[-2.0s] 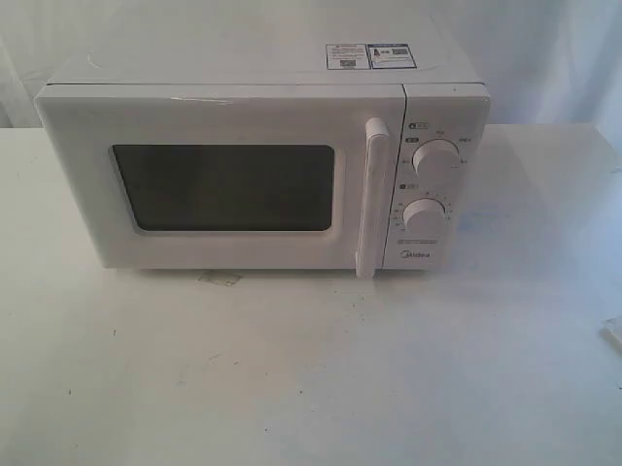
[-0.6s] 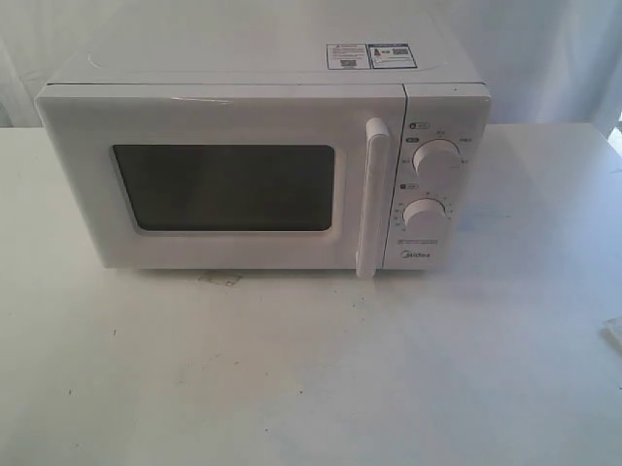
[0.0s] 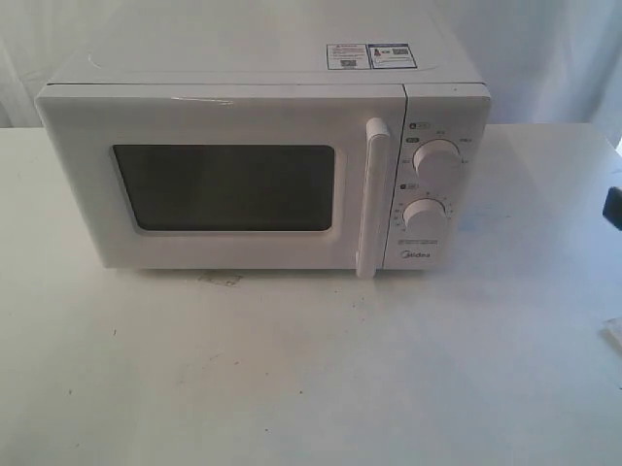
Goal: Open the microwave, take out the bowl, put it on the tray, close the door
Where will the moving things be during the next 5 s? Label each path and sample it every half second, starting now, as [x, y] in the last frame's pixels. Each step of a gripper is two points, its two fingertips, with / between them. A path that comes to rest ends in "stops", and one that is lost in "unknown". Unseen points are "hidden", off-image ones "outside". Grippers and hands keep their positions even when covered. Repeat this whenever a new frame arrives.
robot's right gripper: outside outside [400, 187]/[400, 187] [442, 113]/[442, 113] [414, 131]/[453, 98] [386, 133]/[421, 105] [398, 116]/[411, 108] [397, 131]/[408, 124] [385, 140]/[396, 129] [382, 139]/[396, 127] [368, 149]/[408, 124]

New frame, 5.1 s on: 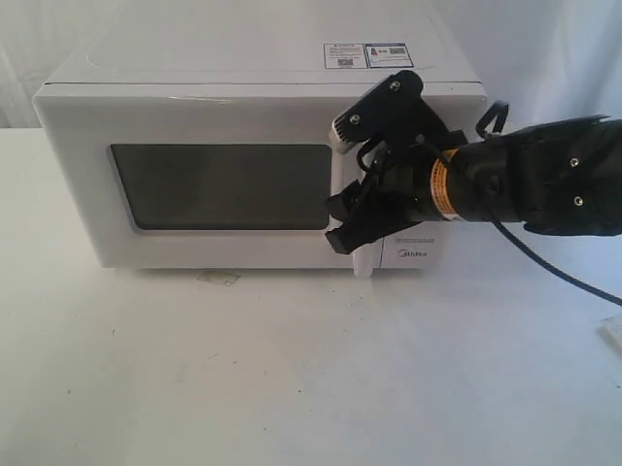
robot's right gripper: [365, 152]/[405, 126] [393, 107]/[421, 92] [395, 104]/[417, 89] [409, 113]/[410, 111] [408, 111]/[409, 110] [395, 142]/[410, 126] [384, 137]/[402, 120] [399, 137]/[399, 137] [388, 127]/[388, 127] [418, 117]/[420, 115] [413, 128]/[439, 103]

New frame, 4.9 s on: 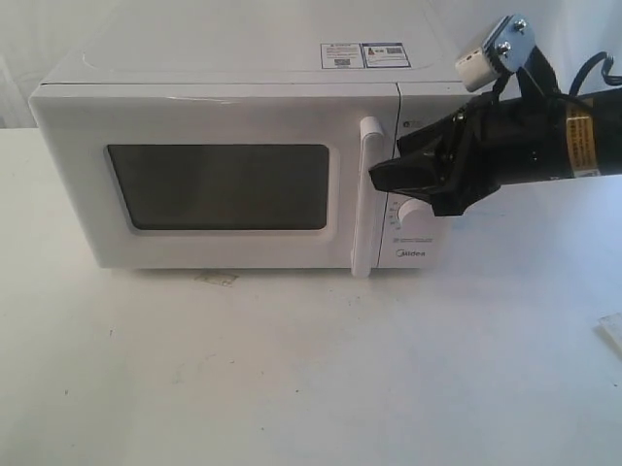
white microwave door: [220, 179] [220, 179] [219, 186] [218, 197] [218, 198] [220, 195] [220, 196] [208, 223] [170, 280] [54, 289] [54, 289]
robot's right gripper: [411, 128]/[437, 101] [382, 137]/[405, 113] [375, 131]/[397, 109] [355, 175]/[359, 164] [358, 152]/[380, 129] [401, 132]/[412, 99] [476, 93]/[476, 92] [416, 157]/[416, 157] [304, 233]/[304, 233] [279, 108]/[279, 107] [307, 164]/[307, 164]

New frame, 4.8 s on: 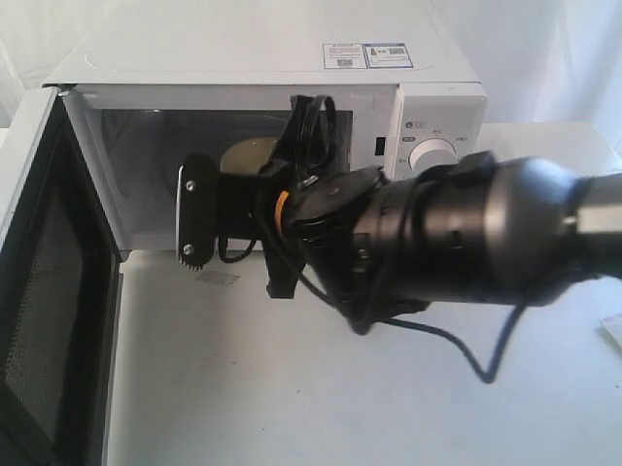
cream bowl: [269, 174] [269, 174] [269, 174] [269, 174] [269, 174] [260, 167] [322, 191] [498, 293] [500, 358] stops
robot's right gripper: [300, 142]/[300, 142] [287, 158]/[290, 149] [264, 167]/[278, 116] [277, 188]/[291, 142] [285, 168]/[302, 124] [284, 160]/[287, 150] [213, 208]/[216, 204] [466, 274]/[470, 271] [458, 325]/[461, 323] [438, 294]/[470, 273] [483, 174]/[487, 172]

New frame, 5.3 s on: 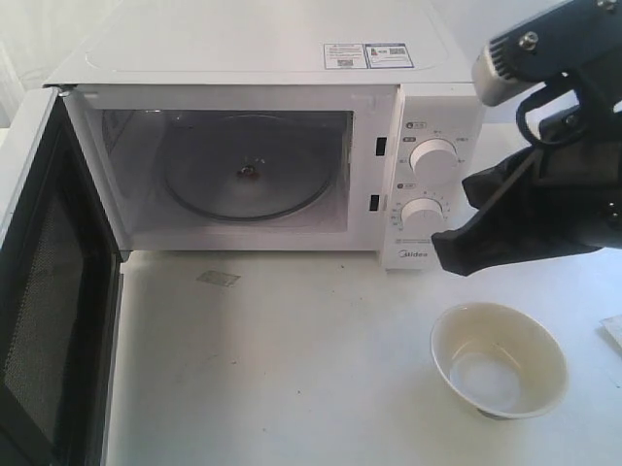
white microwave door: [54, 289] [54, 289] [59, 289] [224, 180] stops
robot's left gripper: outside outside outside [142, 156]/[144, 157] outside outside stops
robot's right gripper: [519, 136]/[520, 136] [548, 158]/[548, 158] [579, 158]/[579, 158] [385, 77]/[385, 77] [327, 91]/[327, 91] [359, 79]/[359, 79] [350, 57]/[350, 57] [503, 89]/[503, 89] outside outside outside

